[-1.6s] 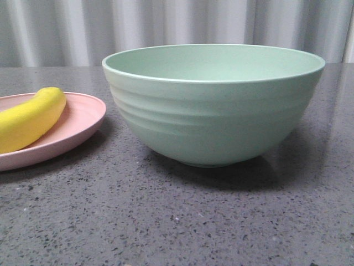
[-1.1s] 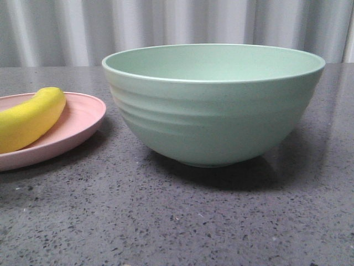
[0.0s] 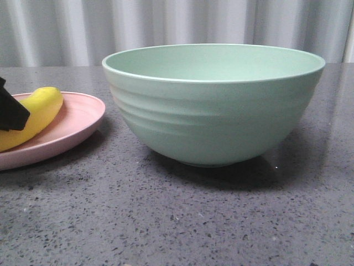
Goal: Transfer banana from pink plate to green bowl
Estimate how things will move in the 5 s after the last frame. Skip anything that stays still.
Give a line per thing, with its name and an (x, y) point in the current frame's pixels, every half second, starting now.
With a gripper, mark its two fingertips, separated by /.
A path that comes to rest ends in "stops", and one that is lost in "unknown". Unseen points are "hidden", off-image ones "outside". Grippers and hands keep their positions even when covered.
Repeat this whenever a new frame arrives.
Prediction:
yellow banana: (23, 120) (32, 41) (43, 5) (57, 12) (74, 28) (91, 44) (123, 16) (210, 53) (242, 65) (243, 72) (242, 72)
left black gripper: (26, 122)/(3, 112) outside outside outside outside (136, 16)/(111, 17) outside outside outside outside outside
right black gripper: outside outside outside outside outside (149, 30)/(166, 47) (174, 2)/(201, 8) (214, 12)/(255, 20) (221, 13)/(283, 20) outside outside

